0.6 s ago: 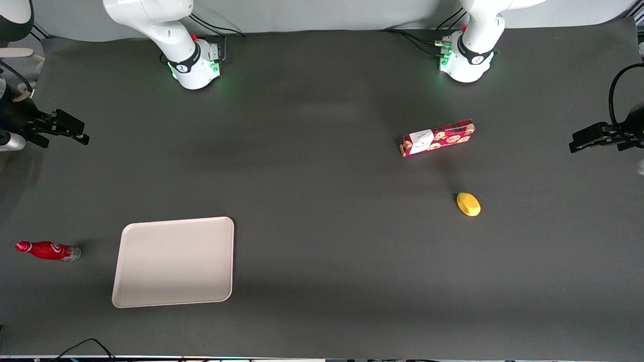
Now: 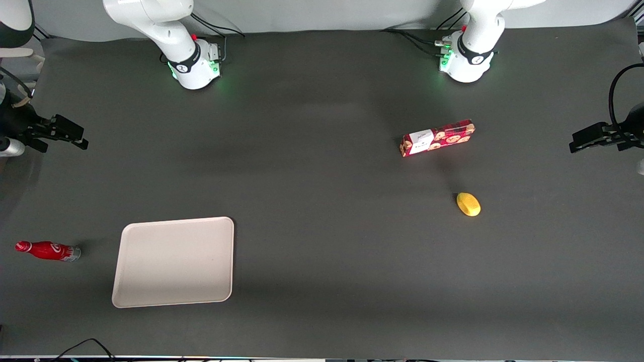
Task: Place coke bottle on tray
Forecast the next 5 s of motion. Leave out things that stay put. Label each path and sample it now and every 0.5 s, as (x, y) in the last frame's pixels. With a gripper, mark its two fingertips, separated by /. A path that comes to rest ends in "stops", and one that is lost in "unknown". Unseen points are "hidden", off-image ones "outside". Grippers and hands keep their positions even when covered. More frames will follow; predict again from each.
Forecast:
red coke bottle: (50, 250) (50, 250) (50, 250) (50, 250) (50, 250) (50, 250) (50, 251) (50, 251) (39, 249) (30, 237) (69, 242)
gripper: (50, 149)/(86, 146) (14, 178)/(53, 176) outside/(22, 209) outside/(26, 234) (6, 249)/(38, 243) (14, 253)/(45, 247) (20, 252)/(46, 247) (30, 252)/(41, 250) (22, 252)/(34, 250) outside/(9, 235) (37, 236)/(53, 236)

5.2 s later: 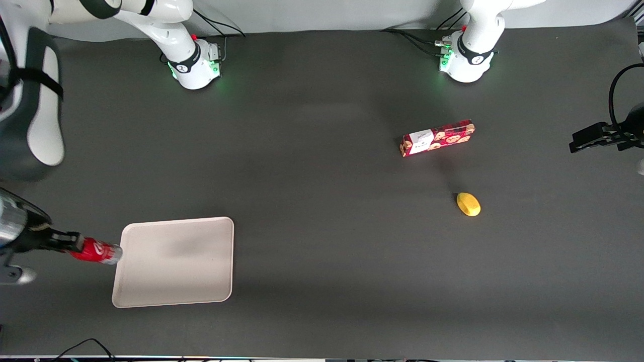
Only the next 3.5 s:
red coke bottle: (92, 249) (101, 257) (111, 264) (118, 269) stops
gripper: (67, 248)/(81, 249) (98, 275)/(110, 276) (99, 272)/(110, 273) (95, 272)/(110, 273) (76, 276)/(107, 277) (53, 226)/(92, 224) (33, 160)/(72, 159) (45, 142)/(82, 142)

